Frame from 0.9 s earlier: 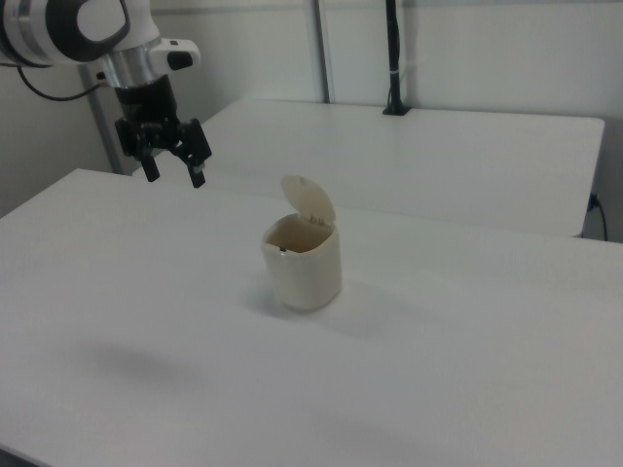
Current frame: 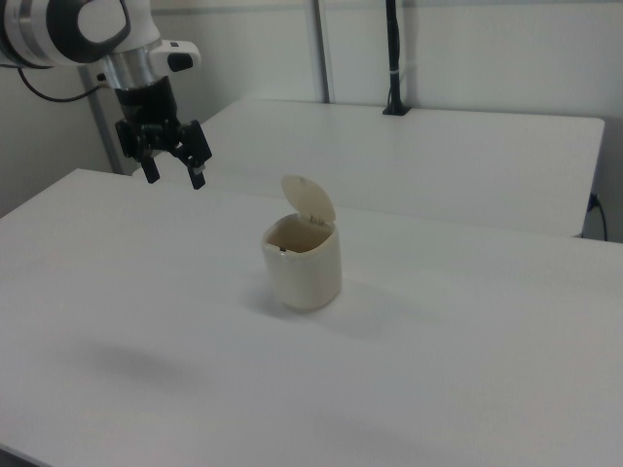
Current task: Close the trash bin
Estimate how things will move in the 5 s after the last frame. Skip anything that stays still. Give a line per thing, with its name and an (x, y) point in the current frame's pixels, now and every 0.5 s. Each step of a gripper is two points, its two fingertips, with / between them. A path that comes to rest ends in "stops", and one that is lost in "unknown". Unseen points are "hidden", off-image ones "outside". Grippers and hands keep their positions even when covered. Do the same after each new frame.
cream trash bin lid: (309, 199) (309, 199) (309, 199) (309, 199) (309, 199) (309, 199) (309, 199) (304, 205) (301, 219) (299, 230) (299, 233)
gripper: (200, 186)/(158, 181) (199, 187)/(159, 183) (184, 192)/(178, 192) (186, 190)/(182, 190) (232, 154)/(231, 154) (286, 141)/(286, 141) (309, 155)/(309, 155) (306, 181)/(306, 181) (294, 213)/(294, 213) (295, 240)/(295, 240) (294, 240)/(294, 240)

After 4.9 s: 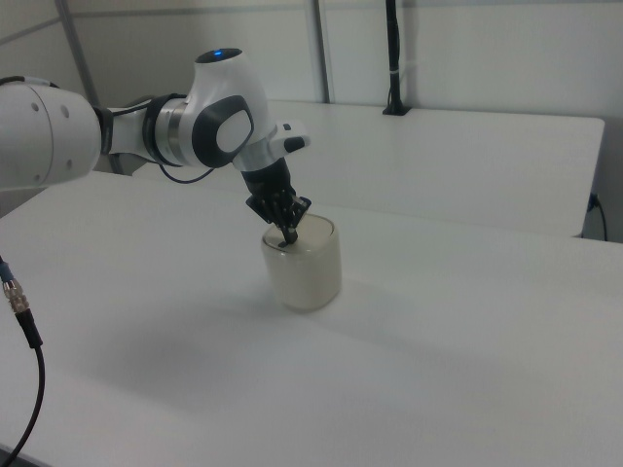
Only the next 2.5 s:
gripper: (295, 240)/(294, 240) (294, 241)/(294, 241) (277, 225)/(276, 225) (213, 198)/(211, 198) (196, 187)/(193, 187) (206, 189)/(181, 187)

